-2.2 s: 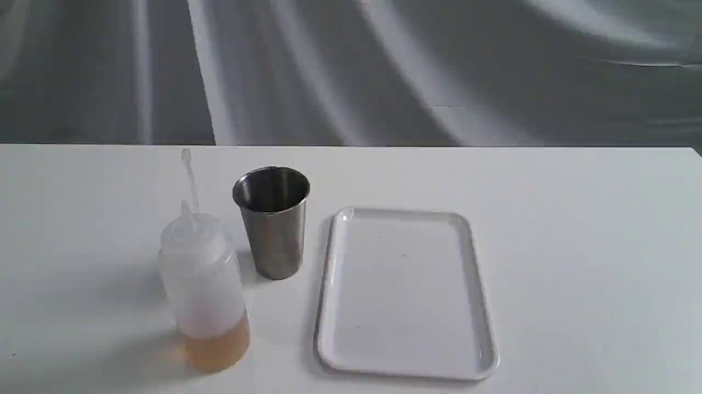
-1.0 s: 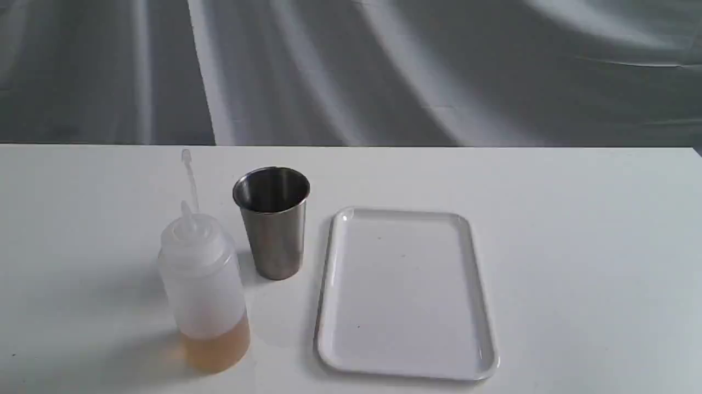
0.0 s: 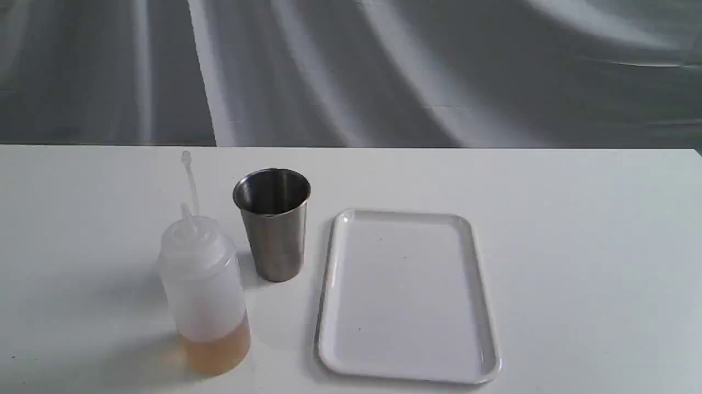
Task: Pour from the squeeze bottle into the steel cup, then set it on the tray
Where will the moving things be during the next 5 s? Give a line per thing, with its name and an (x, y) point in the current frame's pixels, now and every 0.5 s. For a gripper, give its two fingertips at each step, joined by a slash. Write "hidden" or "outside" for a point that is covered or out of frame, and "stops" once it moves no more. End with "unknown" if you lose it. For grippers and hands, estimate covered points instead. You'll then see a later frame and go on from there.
robot's right gripper: outside outside (592, 7)/(592, 7) (334, 113)/(334, 113) (311, 171)/(311, 171) (294, 232)/(294, 232) (234, 266)/(321, 201) (187, 287)/(270, 208) (183, 328)/(259, 246) (165, 315)/(241, 238) (153, 314)/(227, 242)

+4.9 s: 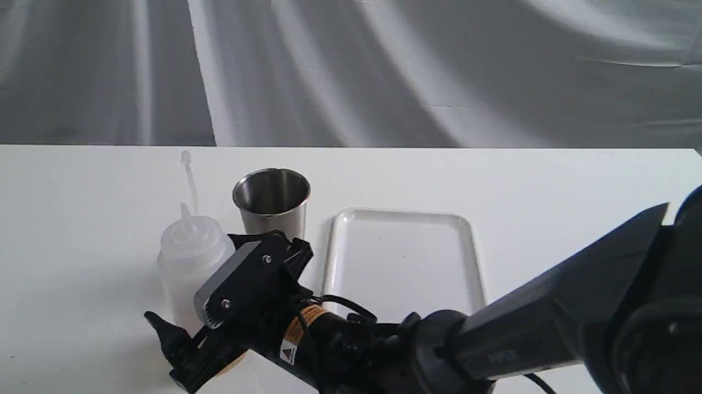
translucent squeeze bottle with amber liquid: (204, 290) (204, 290) (207, 289) (208, 289) (193, 265) (192, 178) (253, 119) (344, 99) (368, 103) (384, 108) (396, 110)
robot's right gripper: (156, 316)/(230, 243) (158, 321)/(230, 252) (158, 321)/(230, 253) (168, 312)/(217, 265) (157, 315)/(204, 266) (122, 215)/(182, 168) (214, 120)/(277, 81) (309, 124)/(362, 81) (359, 143)/(398, 95) (377, 137)/(410, 90) (381, 143)/(413, 96)

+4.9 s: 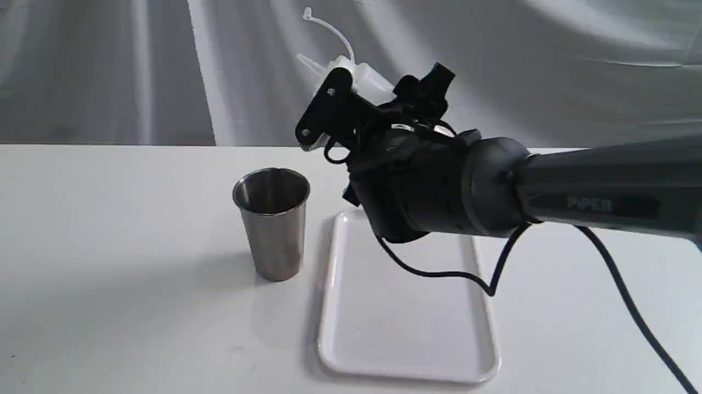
translucent squeeze bottle with amber liquid: (397, 112) (390, 103) (380, 103) (365, 127) (389, 119) (396, 126) (406, 128) (416, 111) (412, 128) (404, 129) (401, 134)
robot's right gripper: (380, 143)/(413, 96) (374, 142)/(417, 103) (350, 115)/(401, 81) (330, 140)/(379, 113) (347, 130)/(398, 114) (362, 149)/(409, 126) (372, 162)/(413, 128) (397, 134)/(437, 92) (403, 155)/(433, 106) (400, 153)/(416, 98) (403, 154)/(405, 97)

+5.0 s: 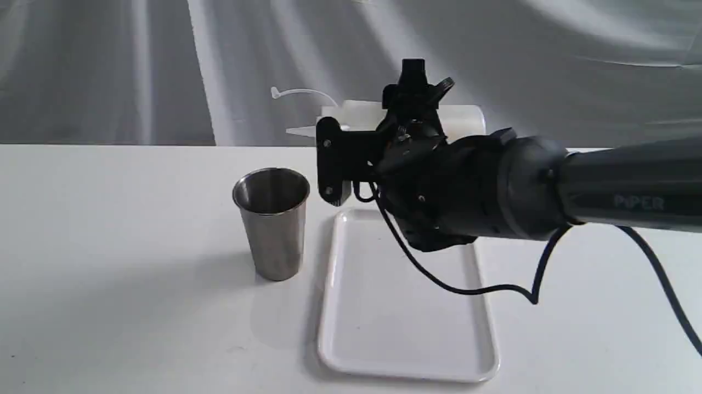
translucent squeeze bottle with amber liquid: (401, 134) (399, 134) (396, 124) (388, 123) (387, 123) (387, 123) (386, 125) (380, 126) (392, 117) (431, 112) (442, 103)
robot's right gripper: (403, 154)/(405, 97) (405, 154)/(397, 98) (409, 148)/(395, 93) (399, 144)/(378, 92) (401, 143)/(376, 93) (403, 142)/(378, 92) (401, 143)/(381, 91) (384, 146)/(392, 91) (360, 137)/(404, 100) (396, 124)/(458, 120) (409, 110)/(478, 95)

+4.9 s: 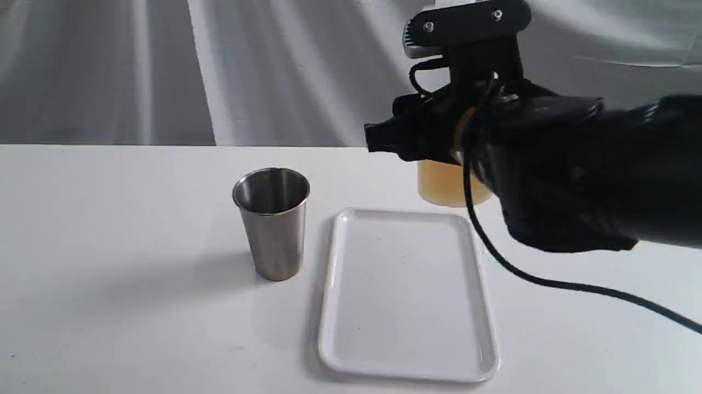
translucent squeeze bottle with amber liquid: (453, 101) (399, 112) (397, 133) (400, 155) (408, 187) (406, 215) (406, 225) (406, 234) (410, 248) (412, 254) (412, 255)
robot's right gripper: (411, 111)/(479, 101) (355, 136)/(418, 107) (302, 125)/(362, 93) (342, 163)/(400, 140) (359, 193)/(414, 171) (360, 218)/(413, 195) (362, 238)/(413, 216) (362, 238)/(413, 217) (370, 241)/(422, 225) (372, 252)/(423, 236) (358, 259)/(431, 234)

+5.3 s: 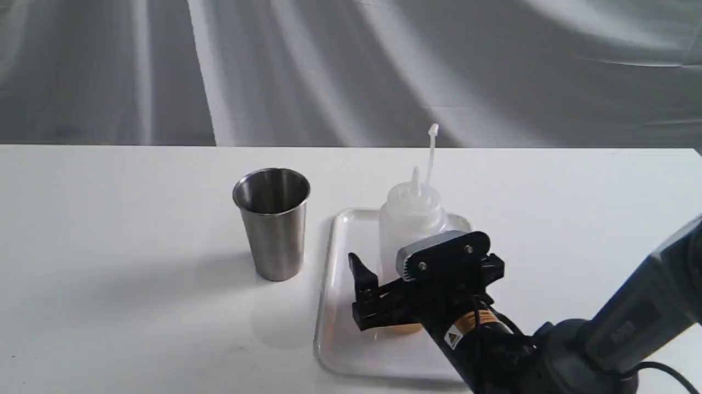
robot's right gripper: (355, 260)/(433, 232) (353, 259)/(431, 234) (358, 269)/(435, 242) (365, 274)/(443, 245) (382, 282)/(465, 246) (410, 273)/(503, 226) (450, 276)/(525, 212) (546, 254)/(546, 254) (584, 301)/(584, 301) (635, 348)/(635, 348) (641, 354)/(641, 354)

